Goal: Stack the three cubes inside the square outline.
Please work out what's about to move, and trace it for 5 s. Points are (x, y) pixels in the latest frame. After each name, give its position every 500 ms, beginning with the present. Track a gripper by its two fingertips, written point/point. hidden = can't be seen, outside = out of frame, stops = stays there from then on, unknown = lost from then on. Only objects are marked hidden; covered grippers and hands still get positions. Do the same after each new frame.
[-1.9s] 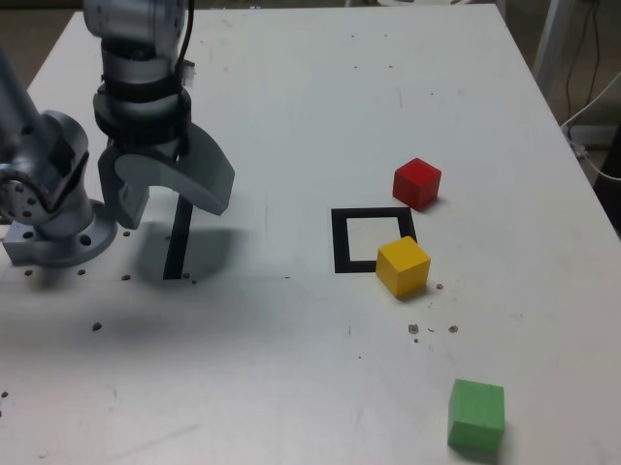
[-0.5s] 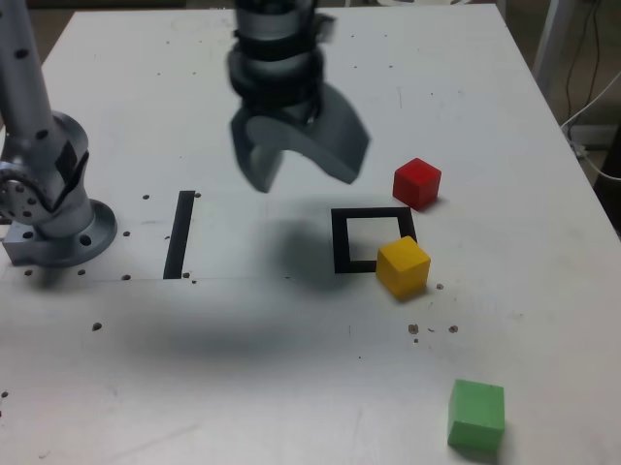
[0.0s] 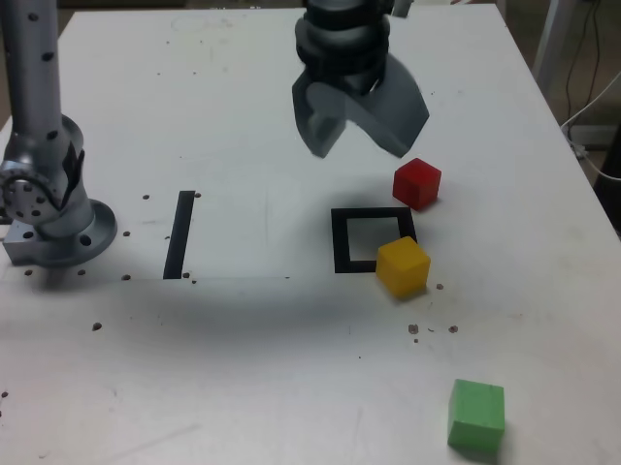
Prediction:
red cube: (416, 183) (416, 183) (416, 183) (415, 183) (406, 180) (396, 189) (387, 205) (378, 222) (372, 218) (365, 215) (361, 213)
gripper: (412, 172)/(335, 145) (448, 179)/(381, 146) (441, 207)/(400, 183) (415, 203)/(396, 190) (414, 203)/(394, 191) (388, 205)/(364, 199) (382, 230)/(356, 226) (393, 242)/(367, 238) (388, 240)/(361, 237) (375, 220)/(349, 217) (373, 233)/(348, 230)

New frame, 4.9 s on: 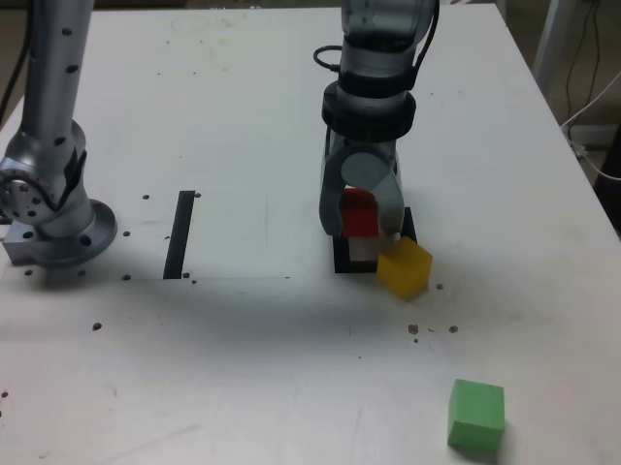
red cube: (360, 212) (365, 219) (371, 226) (371, 229) (372, 232) (372, 232) (372, 232) (372, 232) (372, 232) hidden (372, 232)
yellow cube: (405, 267) (408, 269) (410, 270) (412, 276) (413, 280) (413, 280) (413, 280) (413, 280) (411, 281) (397, 258) (370, 213)
gripper: (373, 231)/(347, 228) (376, 238)/(350, 235) (394, 249)/(359, 245) (432, 262)/(348, 251) (434, 207)/(349, 202) (451, 209)/(357, 198) (467, 290)/(376, 269) (433, 315)/(375, 298) (410, 314)/(385, 307) (404, 304)/(379, 297) (370, 234)/(344, 228)

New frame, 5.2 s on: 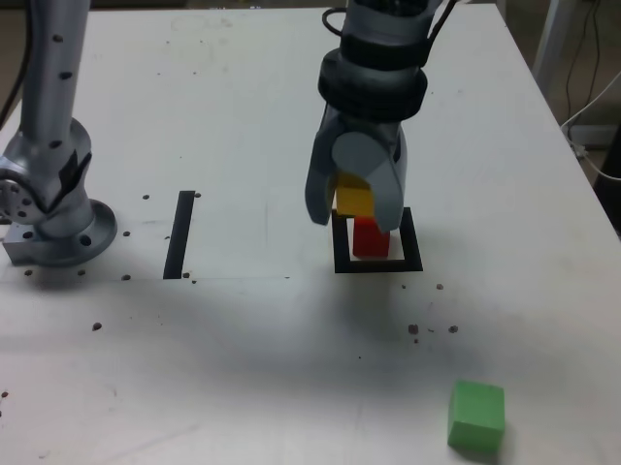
yellow cube: (356, 191) (370, 189) (377, 202) (372, 206) stops
gripper: (362, 224)/(337, 218) (376, 222)/(352, 216) (383, 236)/(359, 230) (377, 242)/(352, 235) (435, 255)/(348, 234) (425, 190)/(335, 175) (479, 242)/(369, 219) (512, 399)/(387, 359) outside/(415, 419) outside/(423, 427) (458, 460)/(433, 449)

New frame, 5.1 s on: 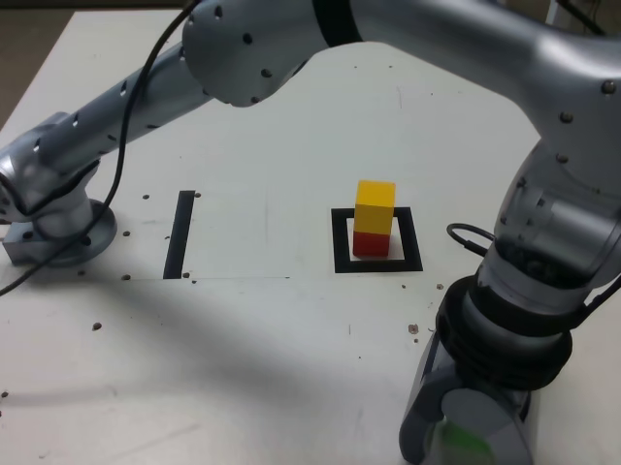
green cube: (471, 418) (445, 395) (374, 240) (357, 142) (370, 133) (384, 152) (379, 165) (375, 173) (377, 176) stops
gripper: (457, 461)/(433, 450) (444, 445)/(420, 434) (375, 286)/(352, 278) (357, 165)/(336, 161) (381, 179)/(361, 175) (386, 192)/(366, 188) (381, 206)/(361, 201) (376, 212)/(355, 207) (440, 230)/(348, 205) (437, 184)/(341, 168) (321, 147)/(230, 130)

